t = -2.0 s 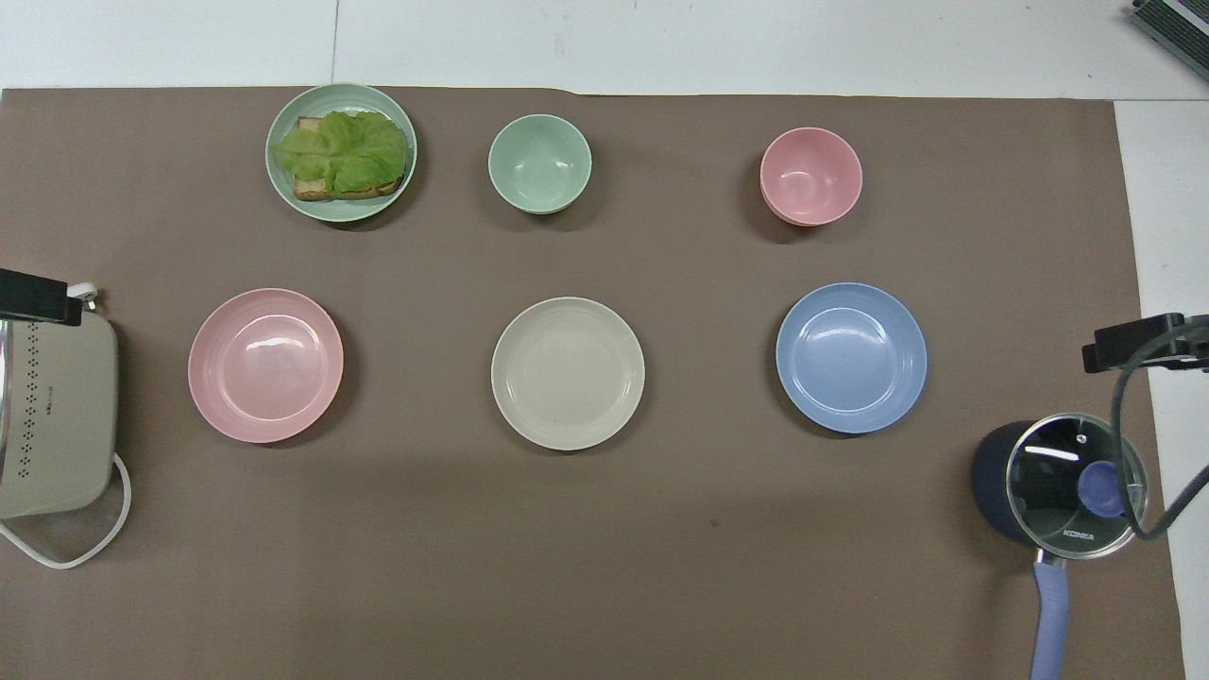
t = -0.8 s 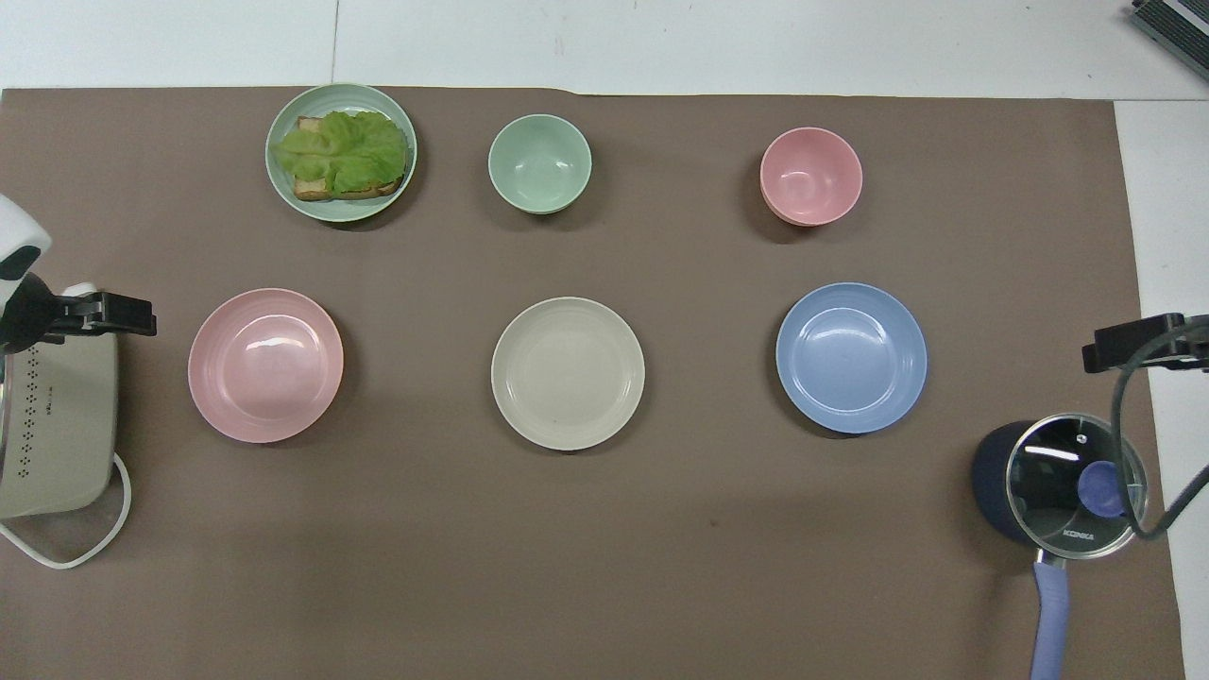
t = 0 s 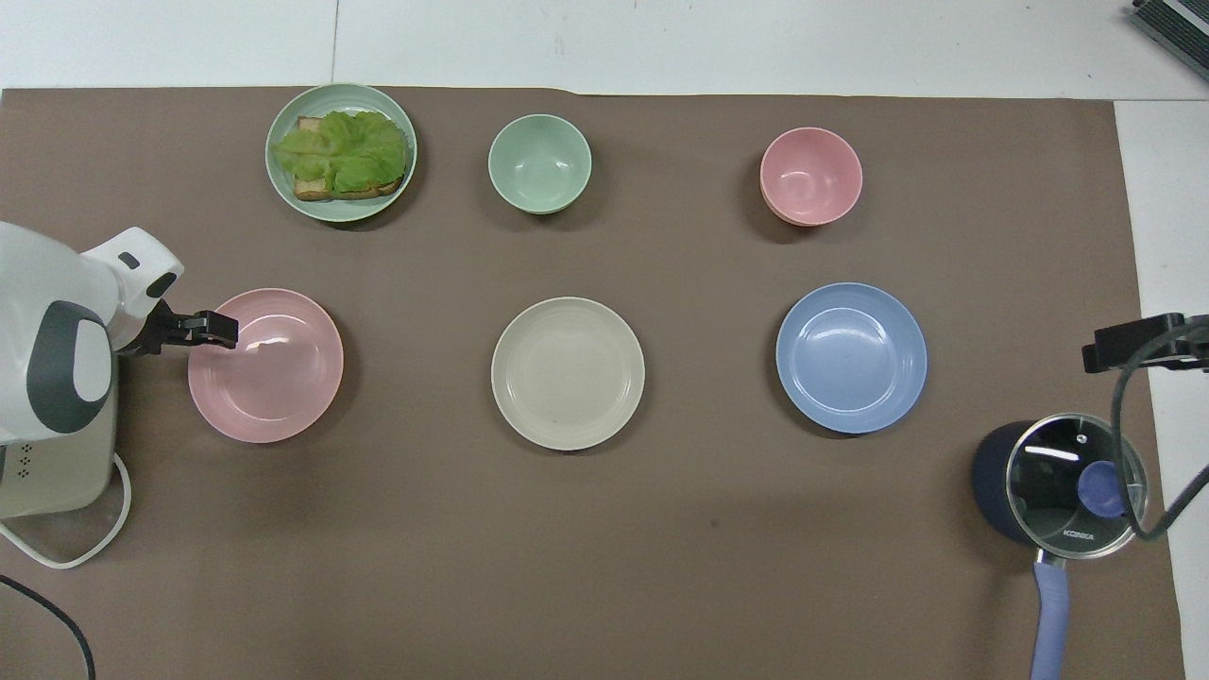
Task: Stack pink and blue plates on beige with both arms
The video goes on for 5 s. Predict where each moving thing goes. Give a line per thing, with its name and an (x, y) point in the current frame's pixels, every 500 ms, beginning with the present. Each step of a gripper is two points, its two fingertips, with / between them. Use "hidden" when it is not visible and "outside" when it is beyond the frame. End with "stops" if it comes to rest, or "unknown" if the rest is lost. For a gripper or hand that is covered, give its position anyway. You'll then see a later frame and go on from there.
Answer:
pink plate: (266, 365) (266, 365) (270, 363) (280, 349) (317, 331) (465, 338) (571, 359) (573, 372) stops
robot's left gripper: (226, 338)/(155, 343) (238, 356)/(176, 361) (211, 361)/(201, 361) (204, 348)/(198, 349) (236, 337)/(229, 338) (379, 342)/(373, 344) (517, 377)/(511, 378) (501, 380)/(495, 382) (510, 374)/(477, 384) (513, 346)/(454, 367) (311, 282)/(238, 303)
robot's right gripper: (1203, 358)/(1093, 359) (1203, 358)/(1093, 359) (1203, 358)/(1093, 359) outside/(1099, 358) outside/(1140, 357) outside/(1140, 353) outside/(1140, 334) outside/(1129, 339) outside/(1123, 342) outside/(1107, 336) (1100, 338)/(1012, 337)

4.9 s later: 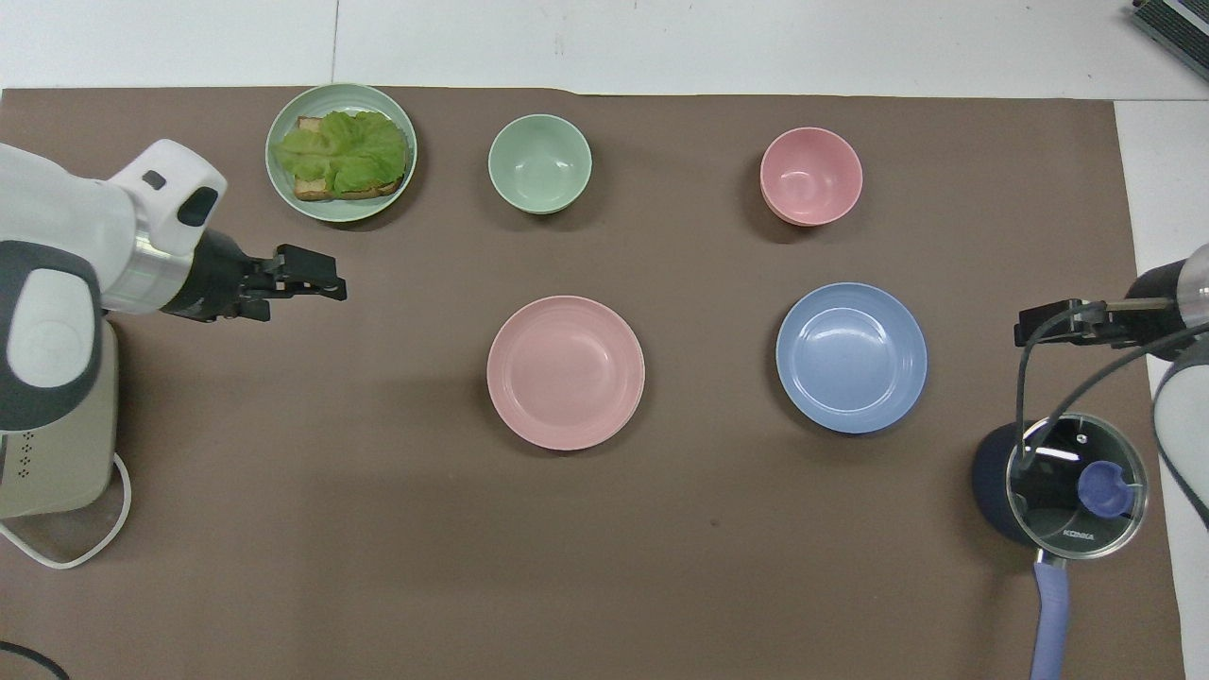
blue plate: (852, 357) (852, 357) (852, 357) (852, 357) (854, 357) (859, 342) (861, 336) (817, 338) (682, 359) (610, 367) (567, 374)
robot's left gripper: (339, 288)/(269, 308) (193, 276)/(108, 285) (125, 261)/(24, 264) (113, 276)/(7, 277) (112, 277)/(6, 278) stops
robot's right gripper: (1114, 336)/(1023, 335) (1024, 336)/(948, 340) (972, 341)/(905, 343) (956, 341)/(896, 344) (929, 345)/(912, 345) (931, 336)/(929, 337) (943, 326)/(940, 326) (925, 328)/(922, 328) (762, 364)/(759, 364) (680, 374)/(677, 373) (643, 372)/(640, 372)

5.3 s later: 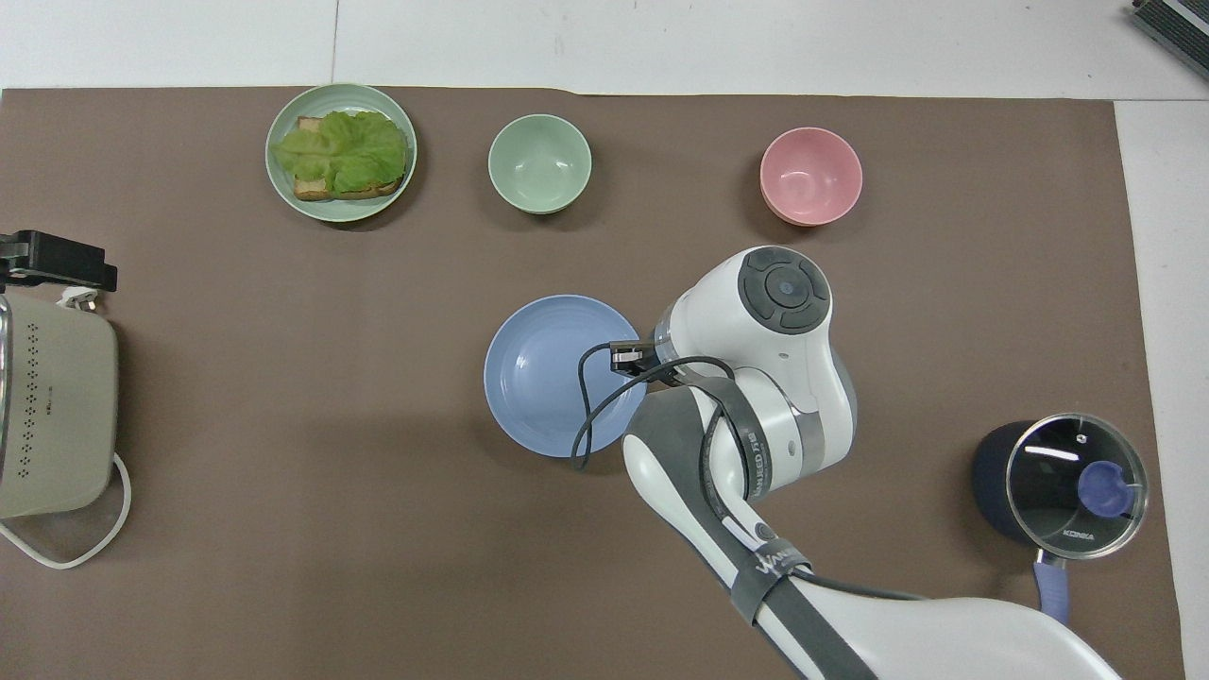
robot's right gripper: (645, 374)/(643, 374) (643, 380)/(640, 380) (654, 380)/(629, 380) (687, 367)/(618, 369) (788, 331)/(711, 333) (901, 310)/(819, 303) (1019, 328)/(933, 315) (1153, 351)/(1053, 337) outside/(1124, 332) outside/(1104, 339) (1204, 352)/(1094, 345)

